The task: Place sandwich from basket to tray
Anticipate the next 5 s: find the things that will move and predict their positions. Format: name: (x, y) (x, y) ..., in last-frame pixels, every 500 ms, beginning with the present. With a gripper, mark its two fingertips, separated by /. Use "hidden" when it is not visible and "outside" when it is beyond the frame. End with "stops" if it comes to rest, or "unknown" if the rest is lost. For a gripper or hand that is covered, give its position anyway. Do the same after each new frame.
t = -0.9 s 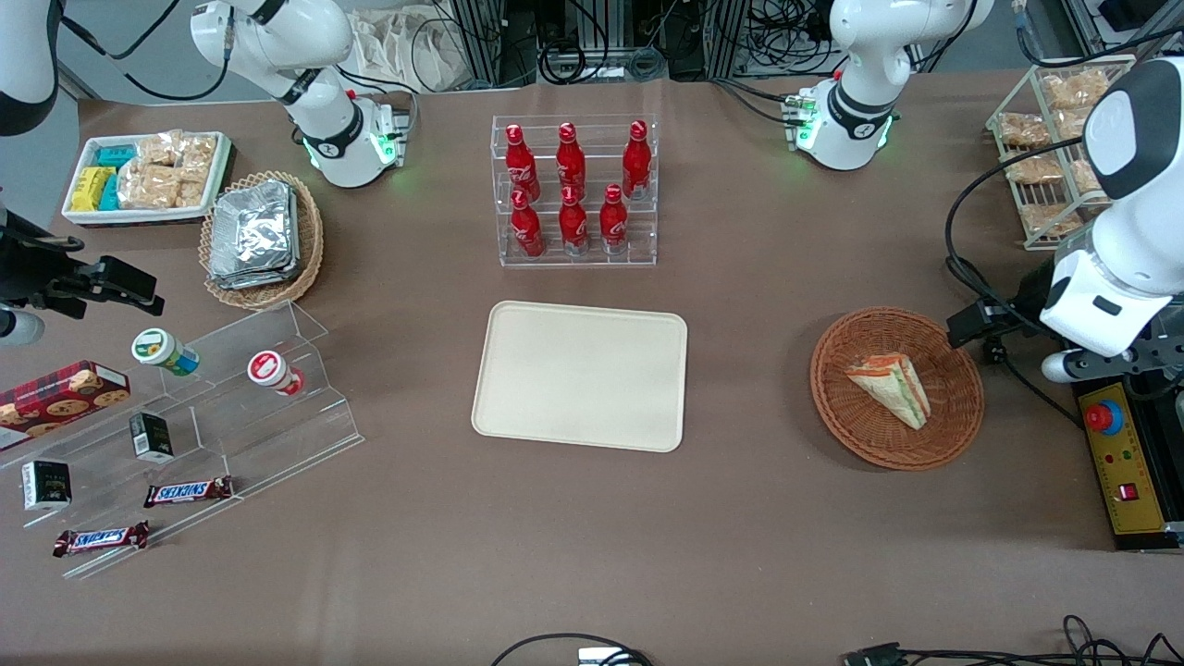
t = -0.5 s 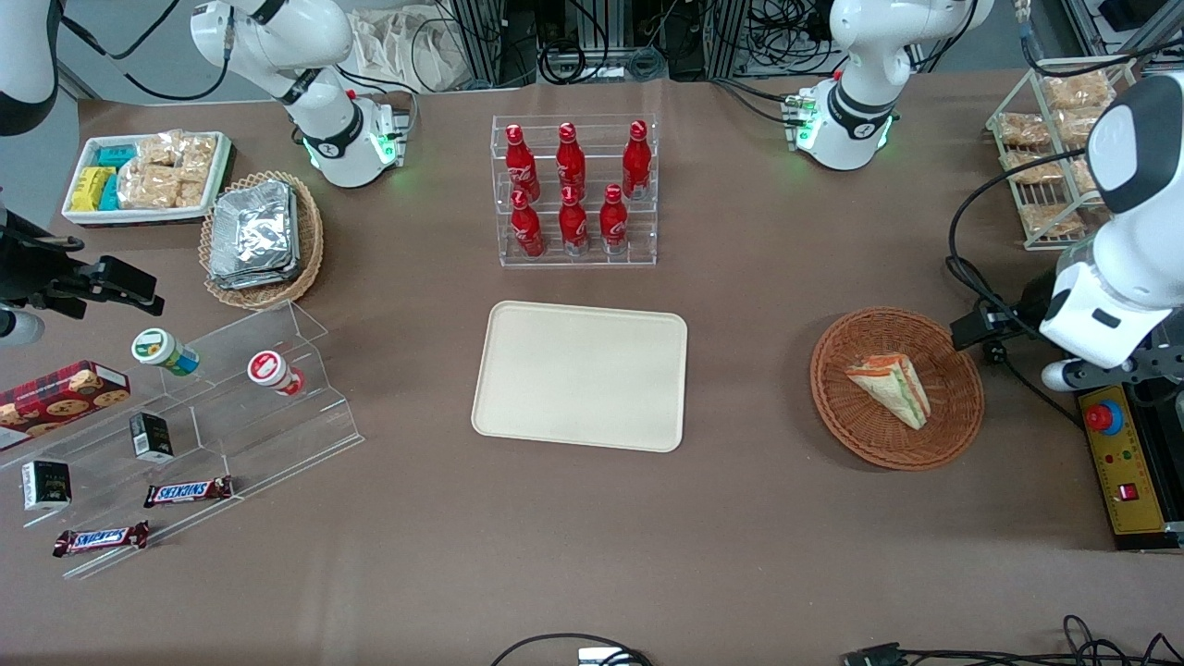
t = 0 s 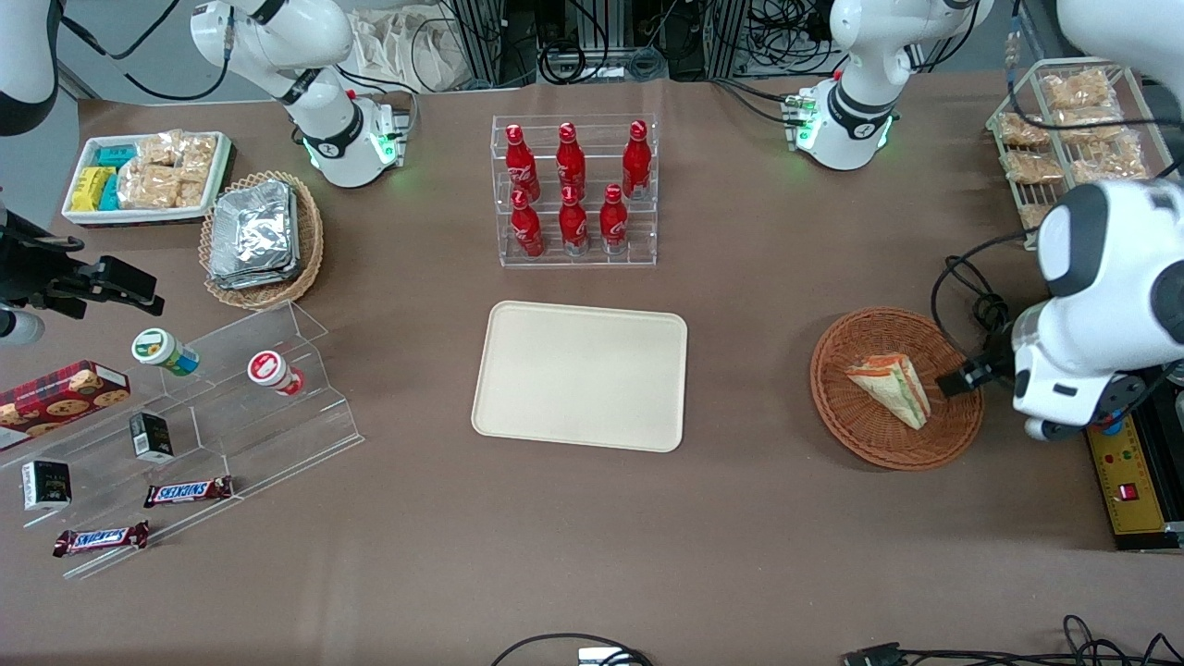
wrapped triangular sandwich: (892, 387) (892, 387) (892, 387) (892, 387) (900, 394) (933, 403) (866, 404) hidden hidden hidden hidden
gripper: (946, 381)/(999, 352) (906, 403)/(940, 366) (894, 397)/(923, 358) (880, 397)/(907, 358) (889, 395)/(899, 378) (929, 391)/(938, 385) (894, 392)/(905, 388) (716, 392)/(726, 391) (667, 379)/(677, 379) (651, 373)/(660, 373) (634, 378)/(679, 380)

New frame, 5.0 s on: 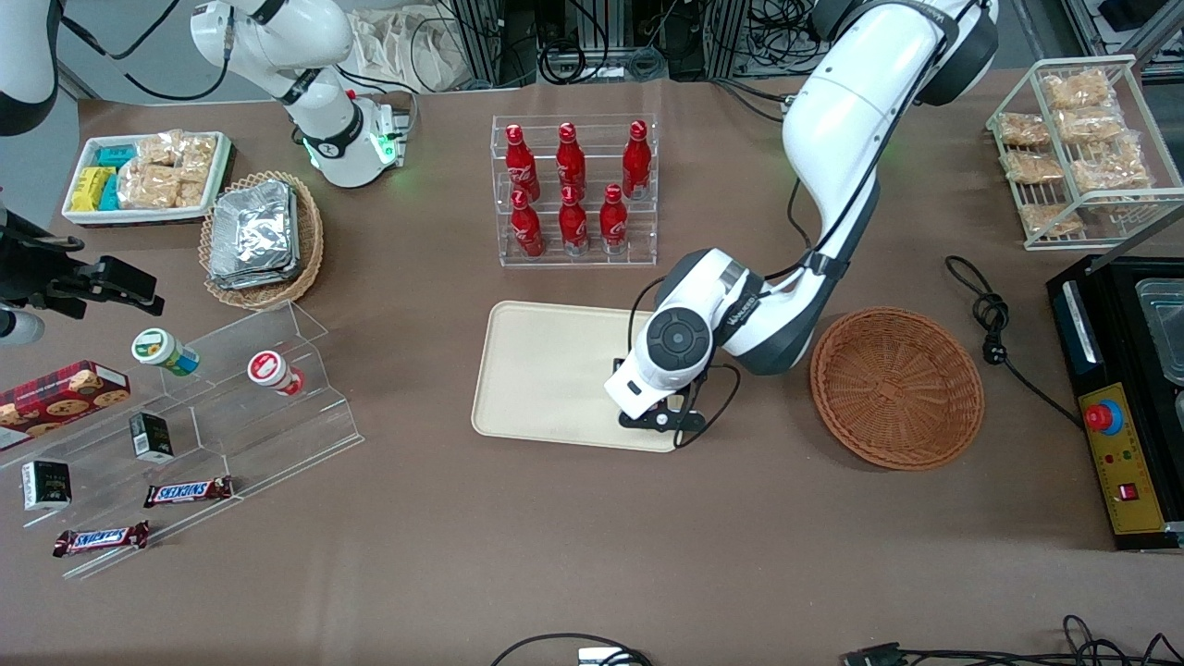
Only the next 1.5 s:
gripper: (634, 378)/(679, 380) (687, 366)/(745, 366) (824, 328)/(885, 327) (976, 322)/(1045, 311)

